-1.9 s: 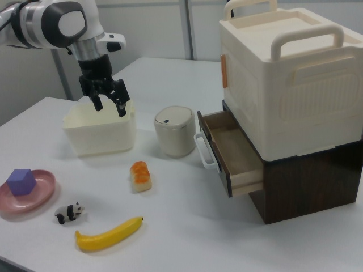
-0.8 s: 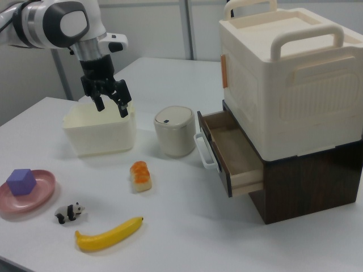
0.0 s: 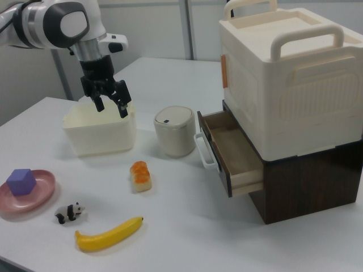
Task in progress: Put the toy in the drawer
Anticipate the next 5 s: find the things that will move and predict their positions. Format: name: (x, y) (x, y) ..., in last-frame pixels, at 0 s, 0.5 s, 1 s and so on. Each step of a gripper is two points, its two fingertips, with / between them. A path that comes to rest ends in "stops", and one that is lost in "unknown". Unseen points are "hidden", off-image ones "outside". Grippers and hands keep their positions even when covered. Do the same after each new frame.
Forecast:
black and white toy panda: (70, 213) (70, 213) (70, 213) (70, 213) (70, 213) (70, 213) (70, 213) (70, 213) (69, 213) (87, 188) (115, 157)
gripper: (124, 116)/(103, 111) (124, 119)/(102, 114) (122, 125)/(101, 120) (121, 129)/(100, 125) (111, 154)/(90, 148) (97, 185)/(77, 178) (85, 202)/(68, 191) (81, 210)/(71, 198) (75, 217)/(69, 210) (83, 201)/(78, 196) (125, 154)/(117, 152)

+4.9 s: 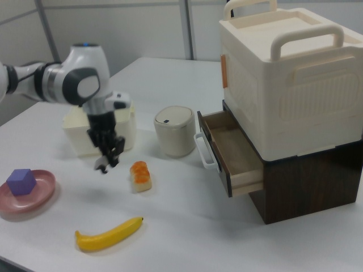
black and white toy panda: (106, 162) (149, 137) (191, 114) (201, 122) (212, 130) (218, 134) (218, 134) (220, 137) (222, 139) (225, 142) (229, 146)
gripper: (115, 165)/(107, 161) (158, 126)/(148, 126) (204, 109)/(193, 110) (230, 115)/(210, 120) (220, 108)/(196, 112) (218, 119)/(194, 124) (227, 121)/(203, 129) (228, 125)/(203, 133) (229, 125)/(204, 134) (238, 120)/(213, 129) (241, 117)/(215, 126)

